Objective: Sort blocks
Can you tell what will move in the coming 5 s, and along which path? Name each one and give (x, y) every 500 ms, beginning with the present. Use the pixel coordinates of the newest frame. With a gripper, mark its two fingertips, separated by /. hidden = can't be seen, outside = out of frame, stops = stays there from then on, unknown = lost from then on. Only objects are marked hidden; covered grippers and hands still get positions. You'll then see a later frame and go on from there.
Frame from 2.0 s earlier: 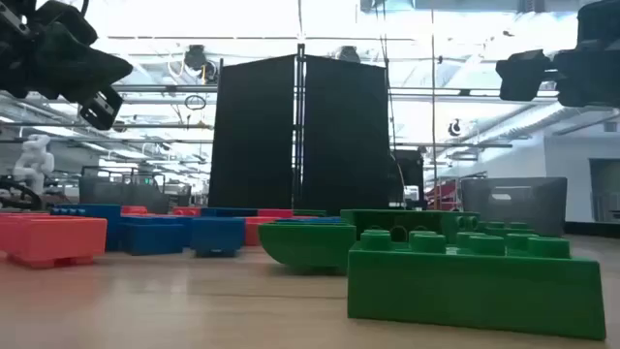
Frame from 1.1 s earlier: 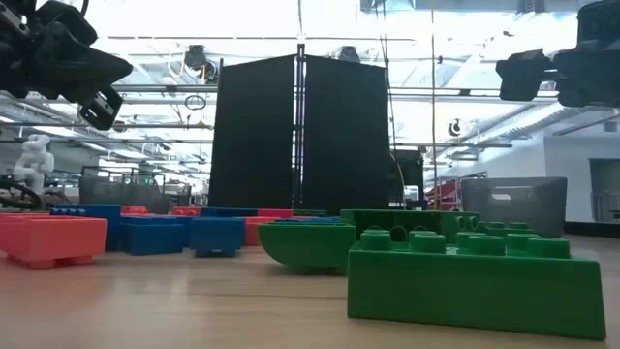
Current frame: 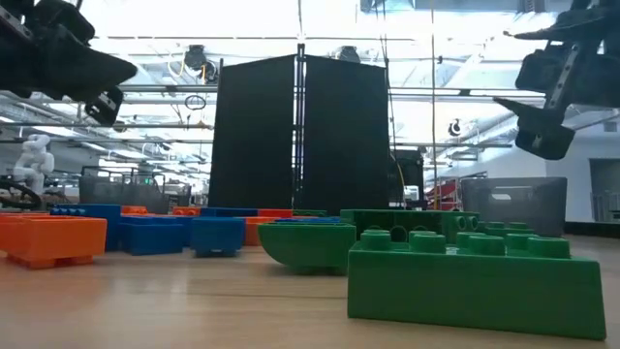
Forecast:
robot's left gripper: (142, 59)/(140, 56) outside outside outside outside (196, 2)/outside (177, 59)/(175, 53) (189, 82)/(189, 79) (191, 141)/(199, 136) (187, 178)/(199, 173) (186, 204)/(192, 206)
robot's right gripper: (508, 44)/(493, 102) (469, 70)/(467, 115) (473, 51)/(466, 95) (475, 43)/(466, 88) (484, 7)/(468, 54) outside (430, 5)/(427, 31) (420, 36)/(419, 57) (418, 32)/(418, 55) stops

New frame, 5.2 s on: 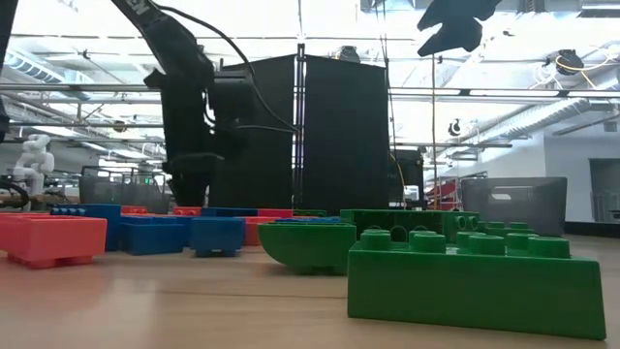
small red block: (184, 212) (184, 211) (198, 155) (168, 133) (156, 149) (155, 159) hidden hidden hidden hidden hidden
robot's left gripper: (195, 211)/(201, 215) (184, 213)/(186, 215) (199, 143)/(204, 145) (156, 123)/(166, 125) (156, 148)/(166, 151) (143, 151)/(166, 159) (192, 155)/(200, 150) (235, 138)/(215, 136) (235, 175)/(204, 173) (244, 214)/(210, 215) (228, 215)/(213, 216)
robot's right gripper: (417, 31)/(418, 56) (416, 31)/(419, 56) (416, 32)/(419, 56) (416, 31)/(419, 57) (416, 31)/(419, 57) (416, 31)/(419, 57) (417, 32)/(419, 57) (417, 32)/(420, 57) (419, 34)/(421, 58) (421, 36)/(423, 61) (427, 43)/(430, 67)

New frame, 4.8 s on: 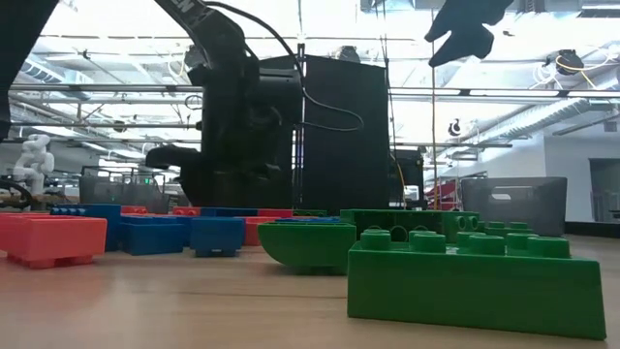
long red block: hidden (218, 170) (176, 136) (146, 161) hidden hidden hidden hidden hidden hidden hidden
robot's left gripper: (229, 229)/(208, 229) (229, 177)/(222, 179) (176, 120)/(185, 123) (147, 163)/(156, 165) (136, 162)/(162, 169) (175, 140)/(198, 140) (257, 142)/(272, 135) (279, 181)/(285, 177) (289, 194)/(293, 191) (292, 211)/(294, 210) (290, 216)/(292, 217)

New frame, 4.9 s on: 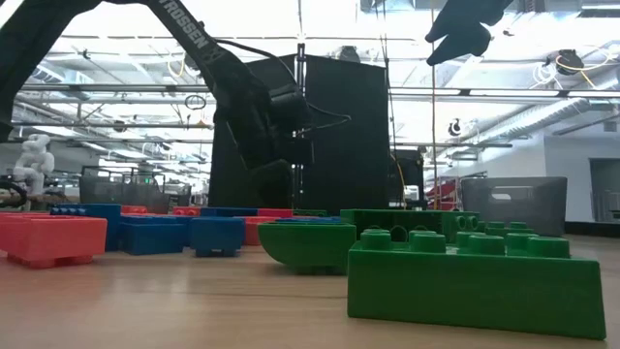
robot's left gripper: (289, 218)/(291, 218) (292, 208)/(294, 208) (320, 61)/(325, 53) outside outside outside outside outside outside outside (306, 51)/(318, 30)
robot's right gripper: (426, 43)/(428, 65) (426, 42)/(427, 65) outside/(392, 19) outside outside outside outside outside outside outside (446, 67)/(455, 68)

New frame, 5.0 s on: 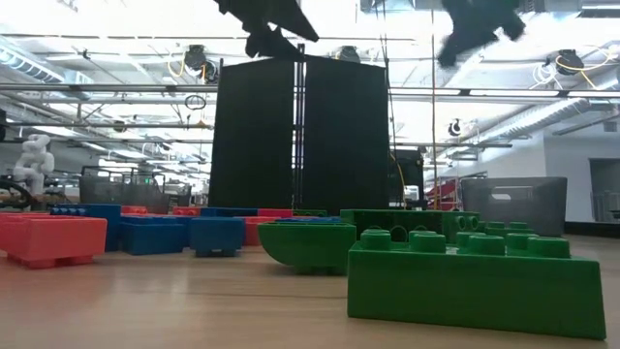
small blue block: (448, 58) (516, 164) hidden hidden hidden hidden hidden hidden hidden hidden hidden
green block: (310, 216) (310, 216) (310, 216) (310, 216) (312, 206) (314, 193) (315, 185) hidden hidden hidden hidden
robot's left gripper: (306, 51)/(318, 30) (306, 53)/(318, 33) (298, 69)/(308, 51) (306, 153)/(309, 145) (303, 208)/(303, 205) (301, 199)/(302, 199) (341, 89)/(343, 87) outside outside outside outside
robot's right gripper: (446, 67)/(455, 68) (508, 165)/(521, 163) (482, 163)/(520, 160) (437, 106)/(467, 112) (437, 104)/(466, 110) (437, 104)/(465, 110) (391, 59)/(410, 74) outside outside outside outside

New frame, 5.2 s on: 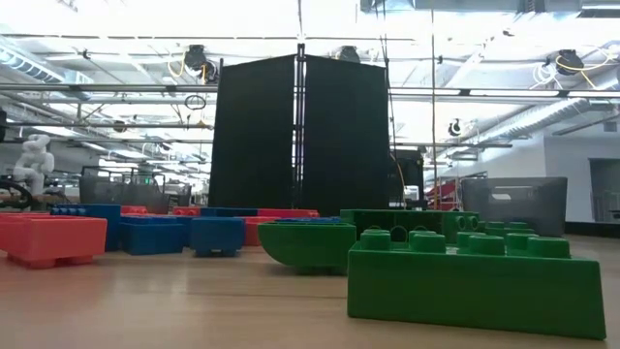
robot's left gripper: outside outside outside (318, 31)/(321, 11) (318, 31)/(320, 11) (318, 31)/(320, 11) (313, 36)/(315, 16) stops
robot's right gripper: outside outside outside outside outside outside outside (561, 130)/(561, 130) (548, 178)/(548, 178) (543, 180)/(543, 180) (548, 175)/(548, 175)

